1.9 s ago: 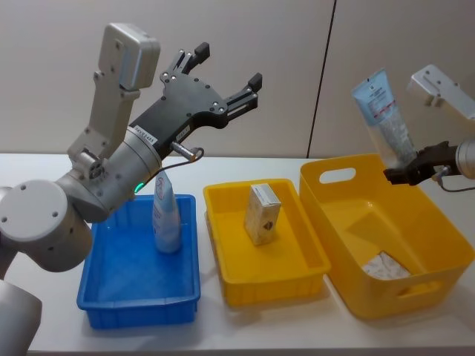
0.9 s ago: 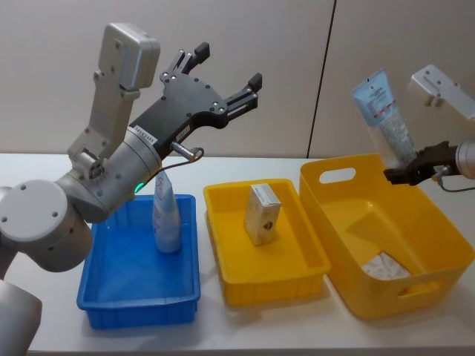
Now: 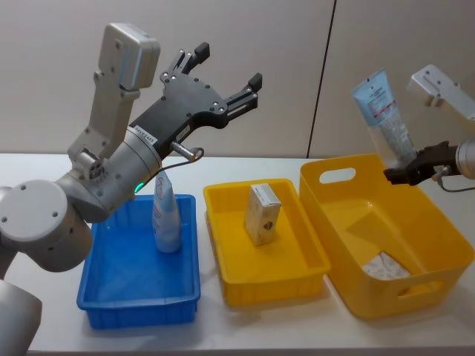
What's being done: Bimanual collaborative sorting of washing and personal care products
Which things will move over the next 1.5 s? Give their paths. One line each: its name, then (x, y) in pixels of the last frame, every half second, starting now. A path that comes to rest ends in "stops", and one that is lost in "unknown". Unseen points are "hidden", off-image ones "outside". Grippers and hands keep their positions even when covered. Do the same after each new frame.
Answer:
blue and white tube: (386, 123) (384, 125) (371, 190) (362, 228)

